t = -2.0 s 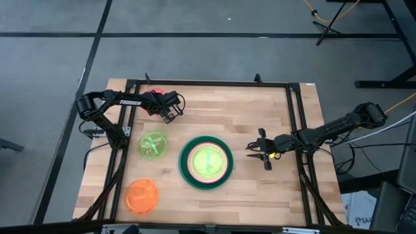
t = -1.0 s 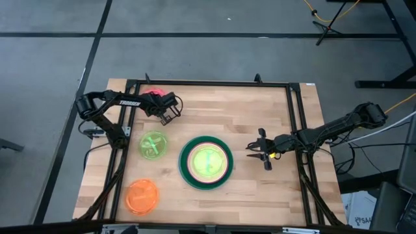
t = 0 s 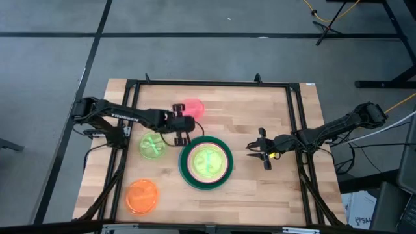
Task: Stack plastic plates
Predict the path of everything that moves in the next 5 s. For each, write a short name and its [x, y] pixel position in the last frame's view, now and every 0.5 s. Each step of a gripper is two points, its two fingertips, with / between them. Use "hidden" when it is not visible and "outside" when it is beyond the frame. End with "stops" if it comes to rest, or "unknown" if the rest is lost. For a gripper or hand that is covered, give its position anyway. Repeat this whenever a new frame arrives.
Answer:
translucent pink plate: [192, 109] [207, 138] [208, 155] [209, 156] stops
robot's left gripper: [188, 123]/[188, 123] [198, 151]/[198, 151] [200, 166]/[200, 166] [200, 169]/[200, 169] [201, 165]/[201, 168] [201, 165]/[200, 171] [180, 159]/[181, 164] [160, 159]/[161, 164] [155, 156]/[156, 161] [153, 156]/[154, 159] [155, 156]/[155, 156]

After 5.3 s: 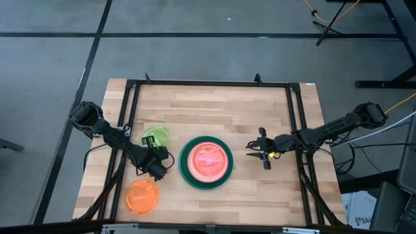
translucent green plate: [156, 139] [174, 136] [200, 150] [206, 156] [208, 157] stops
robot's left gripper: [158, 153]/[158, 153] [173, 150]/[173, 151] [193, 163]/[193, 163] [200, 169]/[200, 169] [202, 168]/[202, 168] [199, 171]/[199, 175] [175, 178]/[175, 182] [152, 173]/[152, 177] [155, 166]/[157, 169] [148, 176]/[150, 180] [142, 176]/[144, 180]

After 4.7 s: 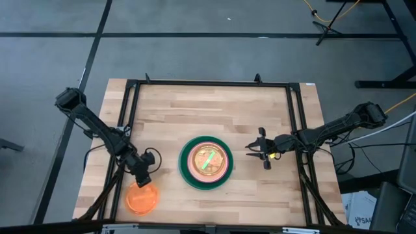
translucent orange plate: [142, 197] [142, 197] [142, 197] [142, 197] [148, 197] [164, 192] [183, 179] [205, 159] stops
robot's left gripper: [145, 178]/[147, 182] [142, 178]/[144, 182] [141, 179]/[143, 183] [142, 181]/[143, 184] [143, 183]/[143, 183] [155, 178]/[155, 178] [173, 168]/[173, 168] [189, 150]/[189, 150] [197, 151]/[197, 151] stops

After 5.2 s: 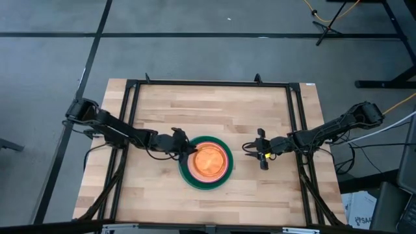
robot's left gripper: [197, 147]/[198, 150] [191, 135]/[192, 139] [182, 125]/[182, 129] [174, 128]/[174, 130] [169, 128]/[169, 129] [167, 127]/[167, 127] stops
robot's right gripper: [245, 154]/[245, 148] [244, 151]/[244, 145] [243, 149]/[243, 143] [246, 142]/[246, 137] [250, 137]/[250, 135] [258, 137]/[258, 136] stops

